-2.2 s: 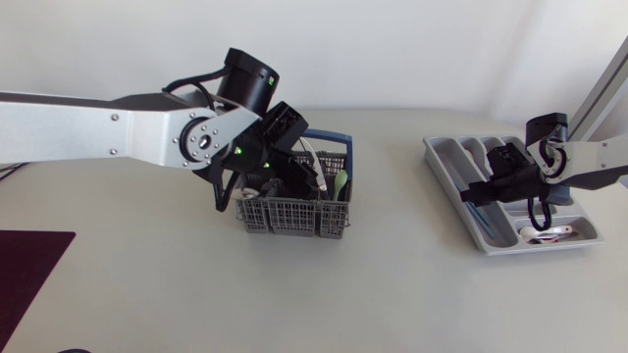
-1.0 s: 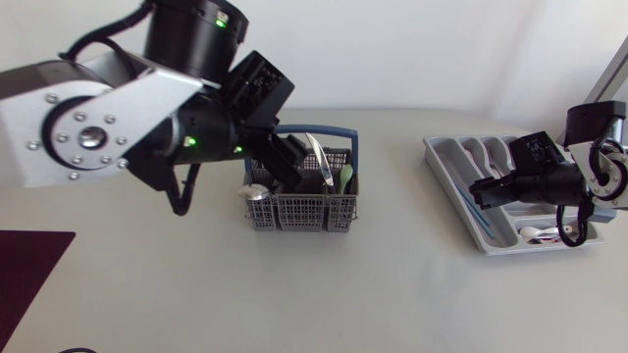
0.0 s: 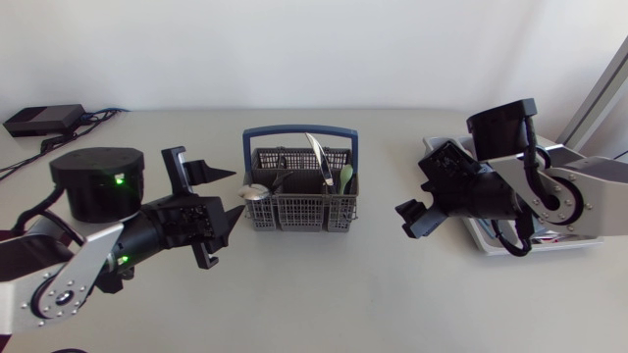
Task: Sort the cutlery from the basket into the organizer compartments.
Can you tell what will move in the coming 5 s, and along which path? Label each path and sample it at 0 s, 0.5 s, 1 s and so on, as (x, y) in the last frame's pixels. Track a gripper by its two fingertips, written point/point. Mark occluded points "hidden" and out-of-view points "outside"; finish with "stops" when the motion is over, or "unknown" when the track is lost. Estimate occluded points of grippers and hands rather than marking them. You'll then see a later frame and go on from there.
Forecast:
gray cutlery basket with blue handle: (301, 182) (301, 182) (301, 182) (301, 182) (300, 188) (302, 195) (302, 199) stops
metal spoon: (260, 202) (260, 202) (260, 202) (260, 202) (261, 203) (269, 196) (290, 178) (311, 160) (336, 151) (338, 160) (345, 165)
metal table knife: (272, 193) (272, 193) (272, 193) (272, 193) (274, 199) (276, 199) (276, 208) (276, 218) stops
shiny metal table knife: (327, 176) (327, 176) (327, 176) (327, 176) (328, 181) (329, 187) (330, 190) stops
green plastic spoon: (343, 187) (343, 187) (343, 187) (343, 187) (343, 190) (343, 194) (345, 198) (346, 202) stops
robot's left gripper: (237, 179)/(244, 214) (250, 192)/(254, 219) (262, 190)/(263, 205) (264, 191)/(263, 196) (262, 188)/(261, 194) (276, 176)/(273, 182) (301, 172)/(295, 177) (315, 168)/(309, 172) (345, 111)/(339, 117) (338, 128)/(333, 135) (326, 126)/(325, 129)
robot's right gripper: (395, 212)/(423, 190) (394, 217)/(421, 195) (394, 217)/(421, 194) (395, 219)/(422, 196) (397, 224)/(424, 201) (396, 243)/(422, 219) (400, 250)/(424, 226) (400, 242)/(424, 216) (406, 214)/(436, 183) (392, 215)/(422, 182) (373, 221)/(405, 184)

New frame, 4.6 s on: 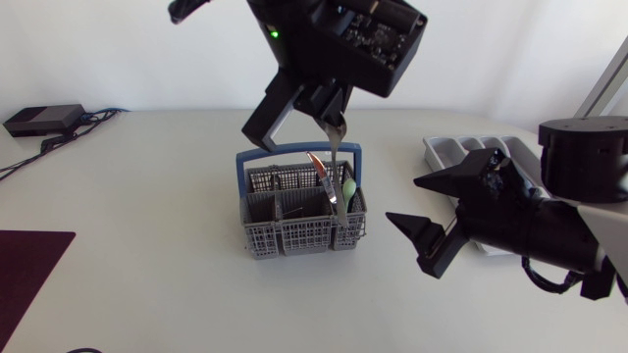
metal spoon: (337, 163) (347, 166) (357, 169) (367, 174) (374, 189) (382, 203) (387, 217) (384, 230) stops
robot's left gripper: (336, 126)/(331, 134) (327, 135)/(326, 138) (333, 152)/(333, 155) (337, 162)/(338, 164) (339, 177)/(341, 179) (346, 201)/(347, 202) (354, 213)/(355, 214) (349, 220)/(351, 222) (346, 227)/(347, 228) (346, 227)/(348, 228) (349, 220)/(350, 222)
robot's right gripper: (385, 217)/(415, 183) (370, 219)/(402, 181) (361, 199)/(398, 160) (362, 209)/(396, 170) (370, 216)/(403, 178) (377, 214)/(412, 177) (382, 223)/(416, 185) (373, 233)/(395, 200) (369, 234)/(379, 217) (369, 234)/(372, 228) (371, 232)/(371, 231)

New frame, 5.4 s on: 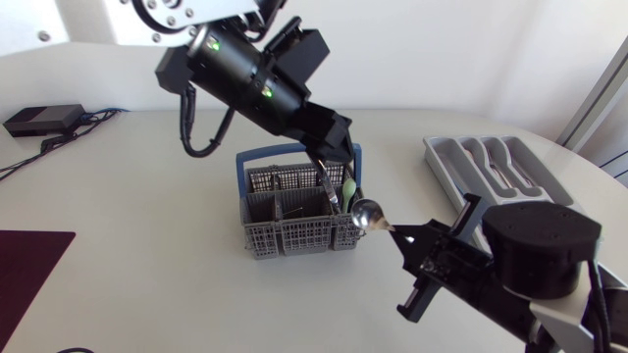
metal spoon: (396, 231) (486, 178) (487, 169) (489, 159) (486, 162) (485, 165) stops
robot's left gripper: (335, 161)/(337, 162) (277, 136)/(309, 171) (260, 152)/(290, 196) (254, 159)/(284, 205) (253, 168)/(282, 214) (250, 172)/(278, 219) (247, 192)/(267, 243) (262, 206)/(275, 249) (272, 209)/(281, 237) (279, 218)/(282, 229) (285, 220)/(285, 221)
robot's right gripper: (391, 231)/(391, 230) (473, 173)/(474, 173) (494, 159)/(495, 159) (484, 153)/(485, 153) (475, 168)/(476, 168) (475, 165)/(492, 162) (473, 152)/(503, 145) (416, 176)/(445, 160) (364, 215)/(391, 190) (337, 249)/(360, 215) (331, 263)/(352, 226)

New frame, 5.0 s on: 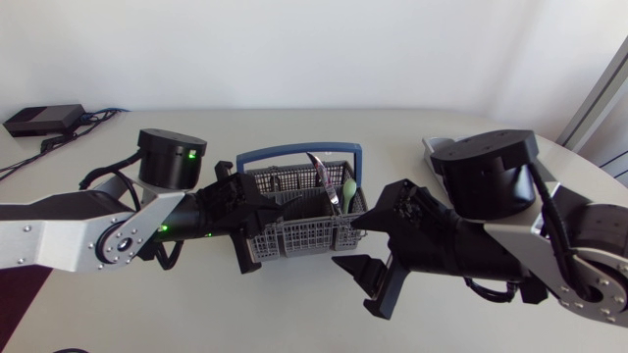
metal table knife: (277, 215) (271, 206) (261, 191) (279, 180) (286, 172) (284, 166) (284, 166) (303, 179) (388, 170) (448, 163) (509, 156)
robot's left gripper: (285, 220)/(285, 221) (281, 206)/(282, 207) (271, 188)/(271, 188) (286, 165)/(286, 165) (301, 172)/(301, 172) (296, 165)/(296, 165) (292, 158)/(292, 158) (274, 121)/(287, 132) (230, 35)/(270, 51) (273, 118)/(312, 156) (287, 156)/(319, 195)
robot's right gripper: (331, 263)/(352, 226) (328, 265)/(348, 229) (326, 267)/(345, 231) (331, 253)/(352, 214) (310, 235)/(333, 194) (284, 210)/(300, 185) (278, 206)/(283, 198) (293, 219)/(294, 218) (403, 193)/(403, 193) (493, 181)/(494, 180) (547, 169)/(548, 168)

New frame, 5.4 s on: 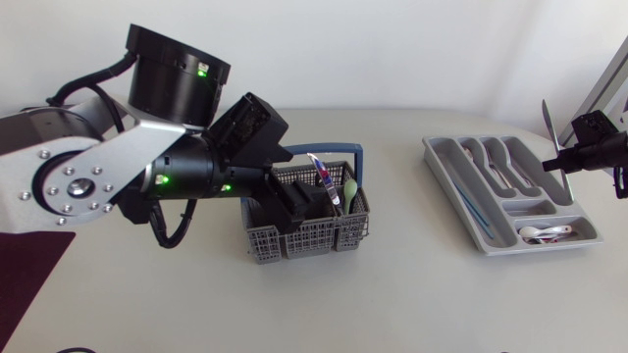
metal table knife: (557, 150) (537, 160) (532, 165) (530, 174) (530, 176) hidden hidden hidden hidden hidden hidden
shiny metal table knife: (333, 196) (333, 196) (333, 196) (333, 196) (333, 196) (332, 194) (331, 192) (335, 189) (340, 189) (342, 180) (345, 154)
robot's left gripper: (291, 165)/(322, 204) (294, 172)/(323, 212) (293, 176)/(322, 215) (294, 185)/(321, 223) (301, 192)/(326, 225) (313, 186)/(340, 214) (323, 177)/(349, 200) (336, 188)/(349, 199) (346, 192)/(348, 194) (351, 198)/(351, 198) (363, 170)/(363, 170)
robot's right gripper: (554, 165)/(555, 165) (534, 176)/(535, 176) (532, 179)/(534, 179) (530, 176)/(553, 172) (519, 165)/(549, 157) (488, 184)/(517, 173) (477, 189)/(506, 177) (475, 193)/(503, 181) (473, 198)/(501, 186) (465, 195)/(493, 181) (458, 188)/(487, 170)

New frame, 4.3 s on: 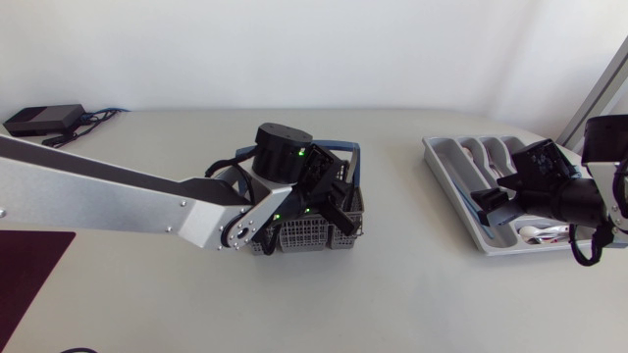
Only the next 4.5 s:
shiny metal table knife: (341, 190) (344, 165) (340, 142) (337, 159) (349, 190) (354, 200) (358, 210) (395, 208) (478, 180) (541, 157)
robot's left gripper: (347, 192)/(348, 193) (365, 189)/(365, 189) (345, 136)/(345, 136) (341, 171)/(341, 171) (357, 209)/(357, 209) (366, 222)/(366, 222) (364, 223)/(366, 226) (285, 61)/(320, 82) (266, 65)/(296, 80) (303, 151)/(329, 199)
robot's right gripper: (468, 197)/(496, 184) (461, 190)/(490, 174) (442, 195)/(468, 174) (394, 224)/(411, 191) (363, 261)/(374, 222) (344, 262)/(350, 243) (345, 256)/(345, 254) (392, 254)/(393, 252) (467, 214)/(468, 213) (544, 175)/(545, 175)

